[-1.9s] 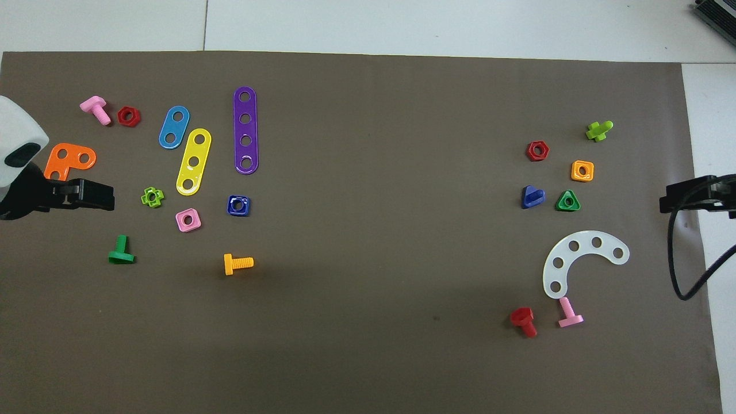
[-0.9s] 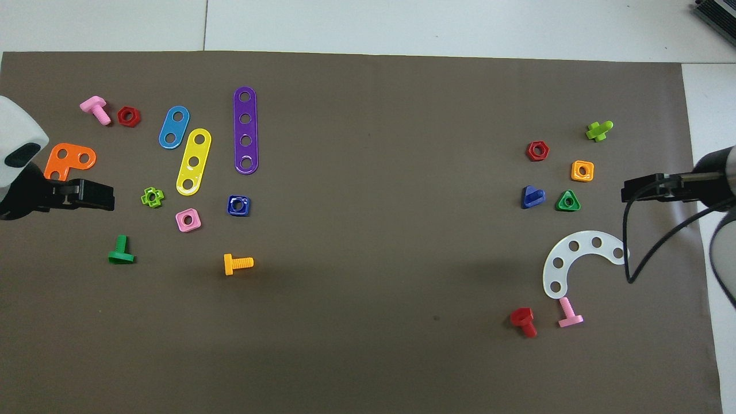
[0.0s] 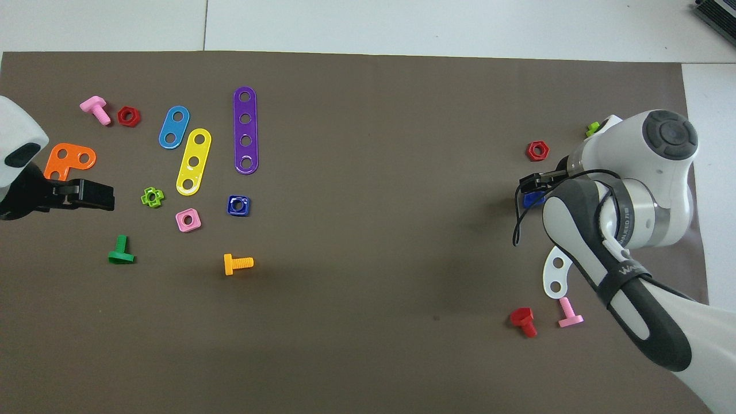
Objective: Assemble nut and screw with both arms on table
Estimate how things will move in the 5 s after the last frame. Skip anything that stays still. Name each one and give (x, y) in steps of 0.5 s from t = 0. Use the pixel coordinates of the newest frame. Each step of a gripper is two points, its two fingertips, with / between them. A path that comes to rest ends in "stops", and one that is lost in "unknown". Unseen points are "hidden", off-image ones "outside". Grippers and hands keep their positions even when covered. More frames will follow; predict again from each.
blue triangular-head screw: (532, 197) (532, 197) (532, 197) (532, 197) (520, 181) (509, 169) hidden hidden hidden (352, 207) (352, 207)
robot's left gripper: (107, 202)/(45, 204) (107, 202)/(45, 204) (107, 202)/(45, 204) (107, 202)/(45, 204) (107, 202)/(45, 204) (107, 202)/(45, 204) (107, 202)/(45, 204) (107, 202)/(45, 204) (111, 199)/(49, 201) (130, 197)/(71, 198) (184, 177)/(136, 181)
robot's right gripper: (565, 185)/(527, 190) (549, 194)/(529, 198) (546, 195)/(529, 198) (541, 196)/(533, 197) (544, 177)/(535, 178) (483, 171)/(473, 170) (380, 197)/(371, 195) (353, 206)/(344, 205) (364, 210)/(341, 206) (420, 175)/(376, 159) (557, 171)/(504, 157)

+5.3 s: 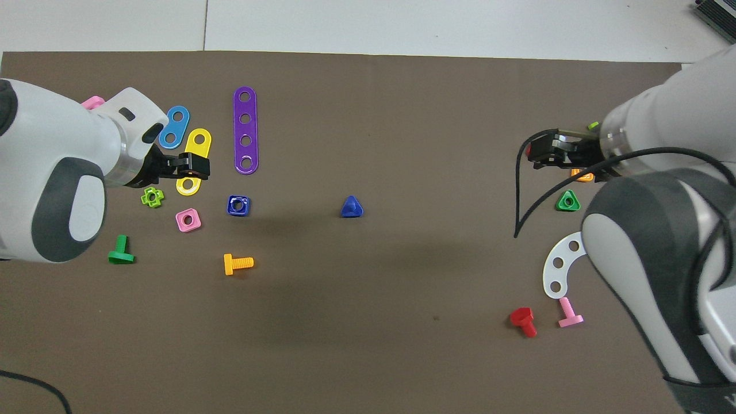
robot's left gripper: (217, 173)/(174, 177) (250, 199)/(214, 202) (258, 207)/(225, 209) (250, 195)/(217, 198) (249, 189)/(216, 192) (261, 186)/(228, 191) (251, 191)/(221, 196) (251, 194)/(224, 202) (257, 198)/(231, 205) (254, 199)/(232, 205) (249, 195)/(229, 200)
robot's right gripper: (638, 185)/(579, 174) (719, 214)/(655, 205) (730, 207)/(665, 198) (723, 207)/(658, 197) stops

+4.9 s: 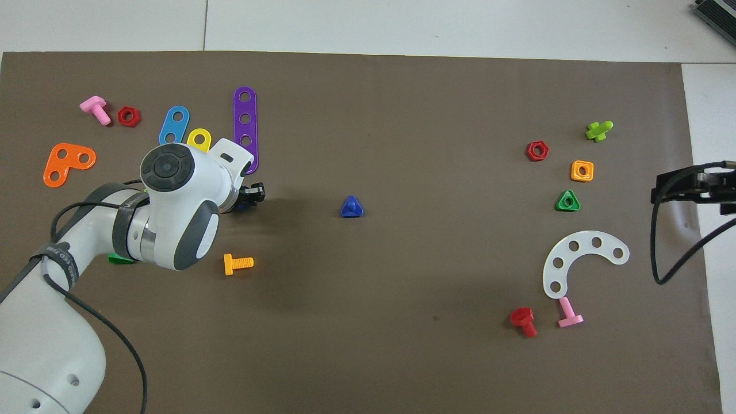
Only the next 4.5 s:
blue square nut: (244, 200) hidden hidden hidden hidden hidden hidden hidden hidden (351, 206)
robot's left gripper: (249, 197)/(229, 201) (272, 169)/(251, 173) (347, 185)/(326, 186) (360, 196)/(339, 195) (357, 200)/(336, 200) (356, 205)/(335, 205) (359, 209)/(338, 209) (360, 211)/(339, 211) (366, 211)/(333, 210) (353, 194)/(319, 195)

